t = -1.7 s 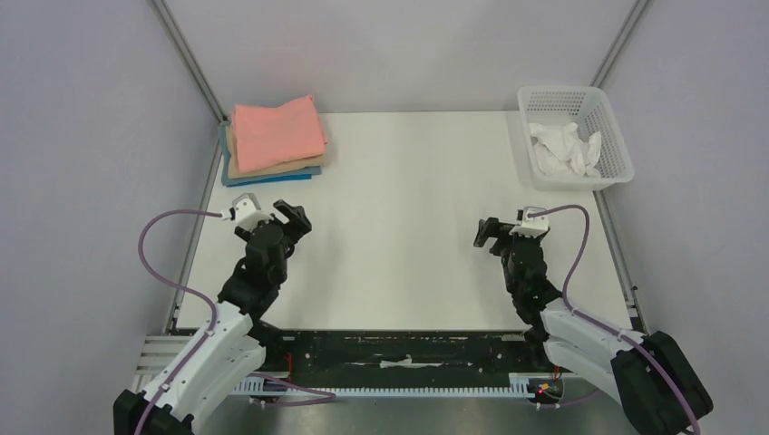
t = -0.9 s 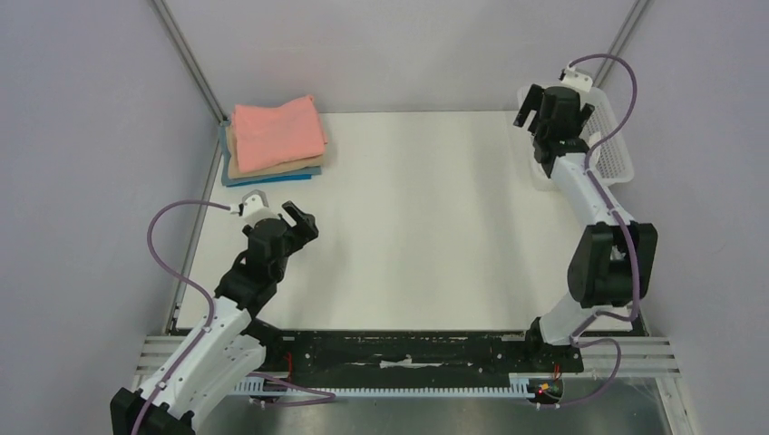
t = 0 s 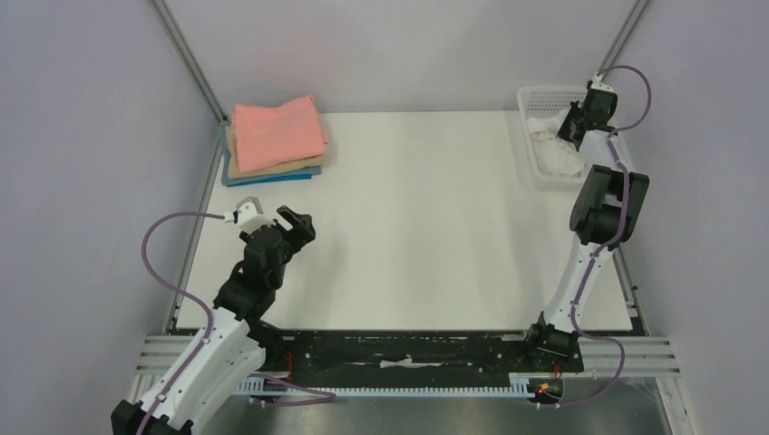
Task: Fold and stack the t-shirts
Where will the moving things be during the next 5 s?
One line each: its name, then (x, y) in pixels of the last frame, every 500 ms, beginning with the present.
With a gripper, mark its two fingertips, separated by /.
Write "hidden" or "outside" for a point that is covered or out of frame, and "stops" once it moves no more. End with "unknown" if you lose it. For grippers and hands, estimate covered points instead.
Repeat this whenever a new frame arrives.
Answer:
white t-shirt: (561, 145) (505, 178) (449, 211) (414, 233) (420, 232) (420, 231) (418, 229) (415, 226) (399, 221) (380, 230) (402, 255)
robot's left gripper: (283, 230)/(308, 216) (290, 237)/(313, 223) (296, 247)/(319, 234) (339, 262)/(362, 253) (363, 256)/(384, 254) (371, 248)/(371, 248) (365, 254)/(365, 254) (346, 223)/(346, 223) (260, 178)/(260, 178) (201, 187)/(201, 187) (298, 183)/(315, 177)
robot's right gripper: (564, 130)/(565, 131) (513, 60)/(515, 59) (414, 196)/(437, 185) (452, 214)/(483, 208) (465, 227)/(497, 227) (462, 234)/(491, 237) (444, 230)/(458, 231) (465, 194)/(466, 194) (537, 133)/(537, 133) (615, 134)/(615, 134) (518, 190)/(518, 190)

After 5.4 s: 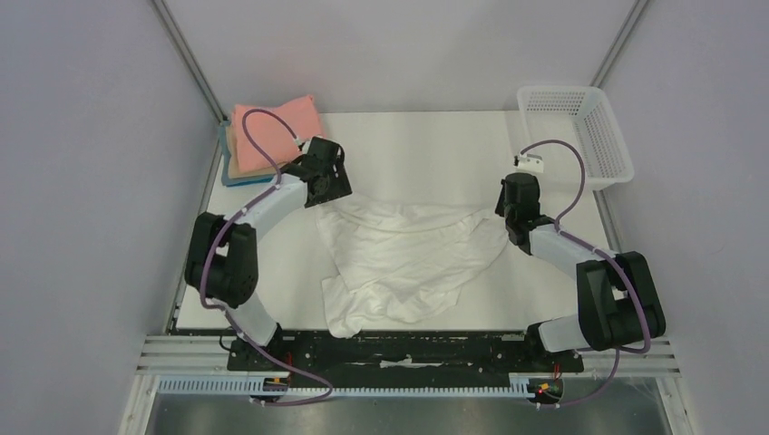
white t-shirt: (402, 256) (402, 256) (402, 256) (402, 256) (402, 256) (404, 256) (404, 244) (393, 192) (404, 200) (419, 229) (416, 259)
robot's left gripper: (320, 201)/(346, 193) (344, 284)/(370, 286) (342, 296)/(357, 297) (345, 281)/(359, 281) (354, 279)/(354, 279) (352, 266)/(352, 266) (324, 190)/(324, 190) (193, 152)/(193, 152) (167, 151)/(167, 151) (291, 123)/(291, 123) (307, 176)/(327, 168)
robot's right gripper: (508, 198)/(508, 198) (503, 212)/(504, 212) (500, 214)/(500, 214) (501, 214)/(501, 214) (500, 214)/(501, 214) (502, 216)/(502, 216) (524, 162)/(524, 162) (615, 80)/(616, 80) (716, 67)/(717, 67) (552, 74)/(553, 74) (474, 164)/(504, 166)

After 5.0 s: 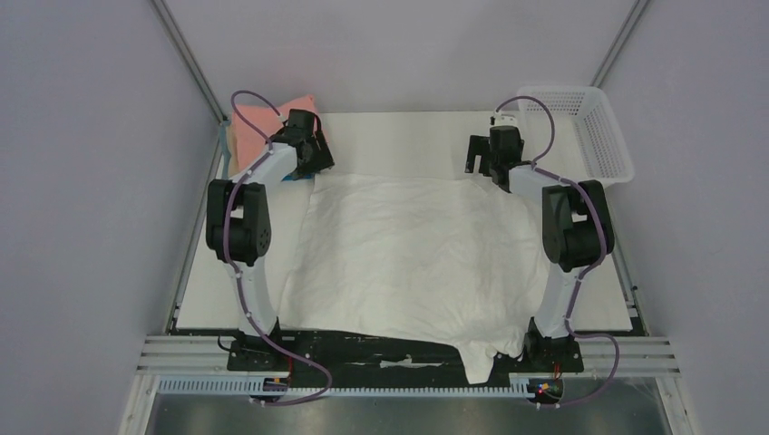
white t-shirt: (416, 262) (416, 262) (416, 261) (416, 259) (416, 258) (415, 255) (415, 241) (418, 233) (418, 232) (418, 227) (416, 216)
robot's left gripper: (309, 175)/(330, 167) (333, 209)/(355, 199) (336, 224)/(358, 215) (334, 222)/(356, 212) (328, 224)/(351, 214) (328, 224)/(351, 214) (328, 224)/(352, 214) (328, 224)/(351, 213) (323, 219)/(347, 209) (319, 206)/(342, 194) (317, 196)/(340, 184)
robot's right gripper: (473, 163)/(504, 165) (473, 175)/(504, 179) (465, 183)/(494, 187) (446, 134)/(471, 142) (454, 155)/(481, 161) (449, 174)/(476, 179) (426, 133)/(447, 138) (408, 117)/(432, 111) (447, 168)/(477, 166) (450, 194)/(479, 196) (464, 181)/(495, 186)

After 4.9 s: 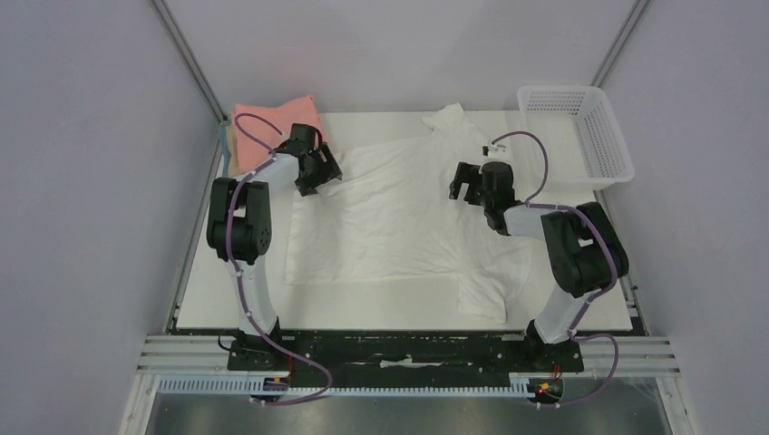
robot's left gripper: (318, 191)/(340, 179) (321, 225)/(350, 216) (280, 289)/(304, 269) (298, 272)/(298, 272) (285, 261)/(285, 261) (285, 259)/(285, 259) (288, 258)/(288, 258) (288, 257)/(288, 257) (289, 257)/(289, 257) (289, 259)/(289, 259) (286, 276)/(286, 276)
robot's right gripper: (453, 184)/(483, 188) (493, 203)/(524, 211) (484, 224)/(514, 228) (483, 233)/(513, 238) (459, 243)/(491, 242) (445, 303)/(473, 283) (455, 304)/(456, 303) (425, 311)/(441, 300) (434, 323)/(451, 302) (453, 327)/(462, 317) (467, 334)/(467, 333)

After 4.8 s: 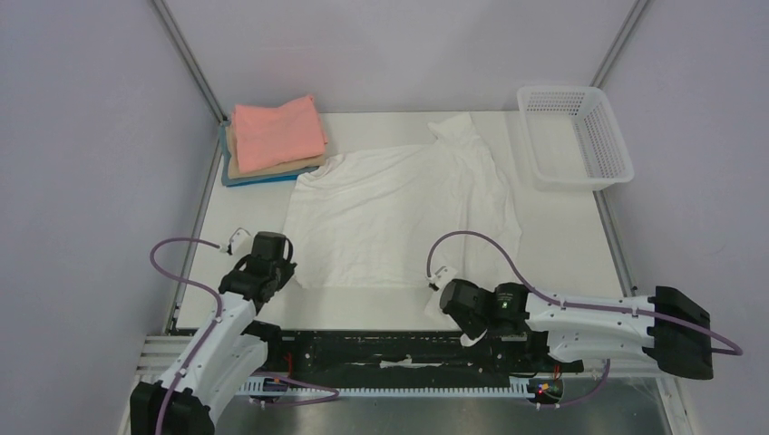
white t-shirt: (410, 220) (409, 223) (408, 221) (406, 206) (406, 203) (406, 203) (404, 204) (403, 205) (404, 233) (410, 248) (412, 251)
robot's left gripper: (287, 269)/(287, 269) (289, 281)/(289, 281) (298, 257)/(298, 257) (290, 236)/(290, 236) (286, 225)/(286, 225) (278, 232)/(285, 219) (289, 225)/(303, 203) (317, 230)/(334, 212) (305, 270)/(322, 253) (301, 290)/(320, 272) (295, 235)/(315, 216)
robot's right gripper: (464, 326)/(465, 325) (469, 324)/(469, 324) (467, 248)/(467, 248) (479, 201)/(480, 201) (477, 186)/(478, 186) (444, 169)/(460, 156) (451, 194)/(484, 184) (458, 210)/(486, 216) (471, 249)/(497, 255) (480, 262)/(507, 271) (486, 225)/(516, 235)

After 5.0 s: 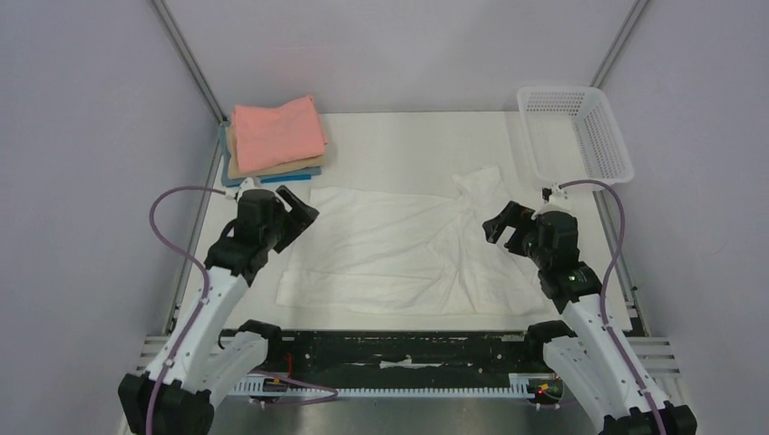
robot's left gripper: (296, 231)/(316, 212) (305, 190)/(324, 177) (307, 194)/(322, 184) (317, 187)/(317, 187) (316, 188)/(316, 188) (314, 192)/(314, 192) (313, 193)/(313, 193) (311, 200)/(311, 200) stops
robot's right gripper: (485, 223)/(515, 233) (476, 206)/(506, 214) (473, 154)/(506, 155) (464, 149)/(494, 151) (464, 159)/(489, 159) (463, 166)/(486, 167) (467, 175)/(467, 175) (468, 178)/(469, 178) (470, 171)/(490, 172) (474, 166)/(478, 166) (474, 175)/(475, 175)

